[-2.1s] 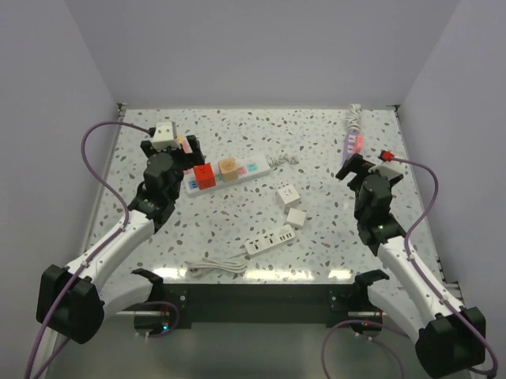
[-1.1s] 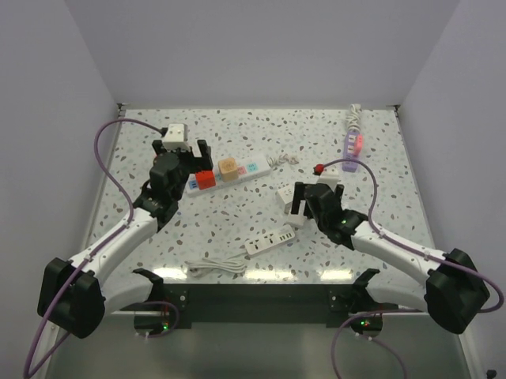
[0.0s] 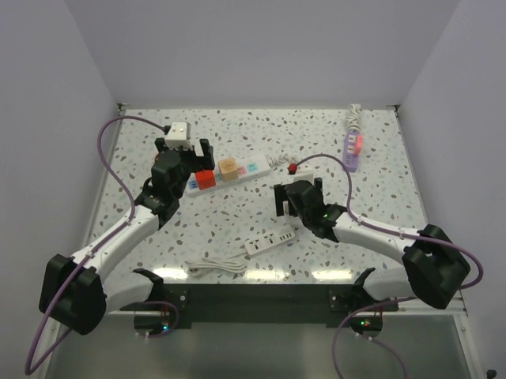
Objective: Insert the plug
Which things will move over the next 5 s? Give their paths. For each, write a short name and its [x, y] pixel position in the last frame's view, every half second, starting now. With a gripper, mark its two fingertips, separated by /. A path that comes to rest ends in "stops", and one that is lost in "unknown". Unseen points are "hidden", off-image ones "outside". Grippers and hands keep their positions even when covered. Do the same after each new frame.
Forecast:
white cube plug adapter: [288, 197] [288, 197] [285, 185] [270, 154] [263, 182] [254, 196] [253, 201] [258, 205] [258, 191] [255, 182] [252, 177]
robot's left gripper: [183, 146]/[211, 147] [183, 146]/[212, 147] [191, 144]/[219, 148] [216, 155]/[236, 179] [243, 168]/[247, 201] [254, 181]/[252, 214] [261, 188]/[257, 212] [267, 198]/[262, 221] [261, 186]/[259, 200] [260, 180]/[259, 190] [257, 177]/[256, 189]
robot's right gripper: [279, 201]/[306, 196] [281, 195]/[305, 189] [277, 198]/[292, 192] [272, 152]/[281, 147] [268, 180]/[271, 177] [258, 197]/[258, 194] [258, 196]/[258, 194] [260, 178]/[262, 173] [272, 172]/[279, 153] [262, 189]/[269, 164] [256, 191]/[260, 169]

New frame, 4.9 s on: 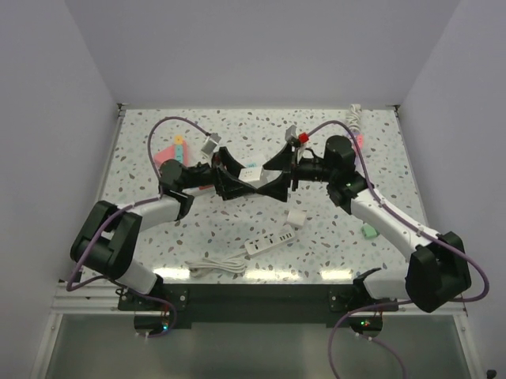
white cube plug adapter: [252, 177] [252, 178] [250, 178] [243, 184] [231, 202] [228, 206] [228, 206] [228, 206] hidden hidden [248, 191]
robot's left gripper: [257, 177]/[256, 189] [257, 177]/[257, 191] [255, 178]/[255, 192] [242, 168]/[244, 181] [243, 173]/[245, 181] [236, 172]/[248, 181] [228, 188]/[243, 195] [224, 194]/[241, 200] [221, 199]/[236, 204] [237, 203]/[250, 211] [246, 182]/[251, 195]
robot's right gripper: [257, 190]/[262, 167] [251, 195]/[253, 178] [251, 196]/[253, 178] [261, 175]/[262, 173] [263, 174]/[263, 174] [264, 169]/[269, 162] [263, 171]/[272, 160] [263, 172]/[272, 160] [262, 173]/[271, 162] [261, 177]/[268, 164] [266, 191]/[267, 173]

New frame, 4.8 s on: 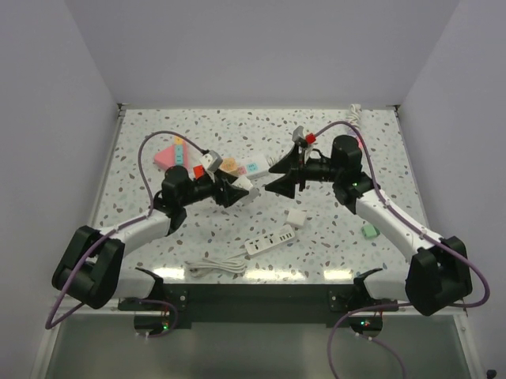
white cube plug adapter: [245, 189] [253, 196] [252, 196] [251, 193] [251, 188] [258, 167] [265, 156] [261, 155] [258, 154] stops
robot's left gripper: [240, 180]/[249, 192] [249, 184]/[250, 201] [249, 184]/[249, 202] [249, 184]/[248, 201] [245, 170]/[250, 192] [212, 150]/[231, 162] [196, 157]/[219, 161] stops
robot's right gripper: [265, 187]/[269, 170] [264, 199]/[263, 179] [258, 207]/[256, 188] [256, 207]/[252, 189] [254, 196]/[255, 181] [252, 164]/[263, 155] [257, 164]/[271, 159] [251, 163]/[266, 158] stops

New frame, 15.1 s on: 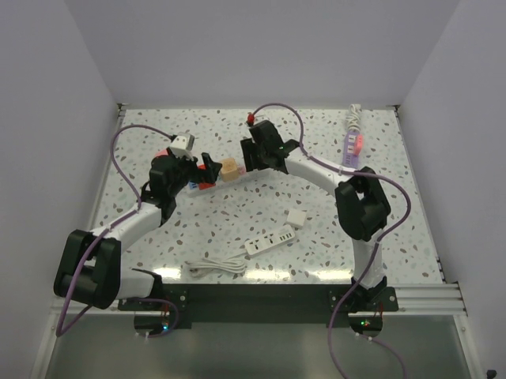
robot's right gripper: [249, 165]/[265, 161] [248, 164]/[264, 159] [246, 164]/[262, 159] [247, 164]/[262, 160] [248, 164]/[263, 160] [248, 165]/[263, 160] [245, 161]/[261, 156] [243, 155]/[258, 149] [242, 152]/[257, 146] [244, 156]/[259, 150] [243, 157]/[259, 151]

